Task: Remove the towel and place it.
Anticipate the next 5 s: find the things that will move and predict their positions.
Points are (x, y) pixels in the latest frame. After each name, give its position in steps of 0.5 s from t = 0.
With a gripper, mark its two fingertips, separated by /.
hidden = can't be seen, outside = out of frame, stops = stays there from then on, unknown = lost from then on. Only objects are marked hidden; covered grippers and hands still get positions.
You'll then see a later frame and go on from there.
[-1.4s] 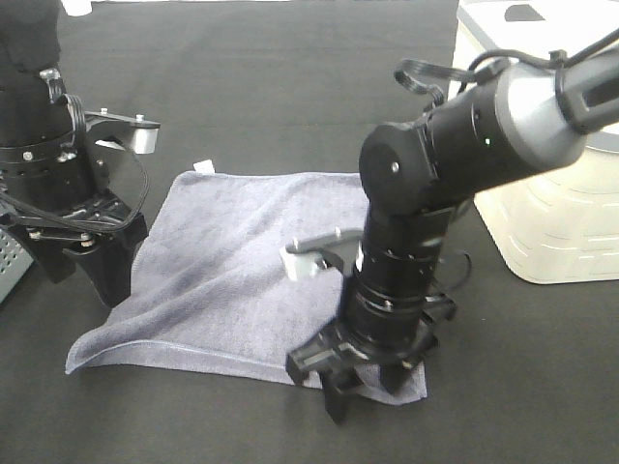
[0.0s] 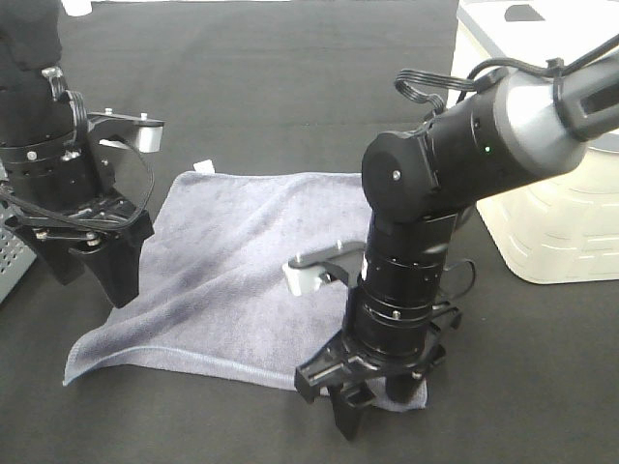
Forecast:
left gripper: (67, 283)/(122, 306) (47, 256)/(110, 274) (27, 229)/(97, 241) (8, 204)/(86, 211) outside outside outside outside outside outside outside
right gripper: (349, 438)/(400, 401) (362, 362)/(419, 331) (374, 286)/(438, 260) (386, 215)/(456, 194) outside outside outside outside outside outside outside

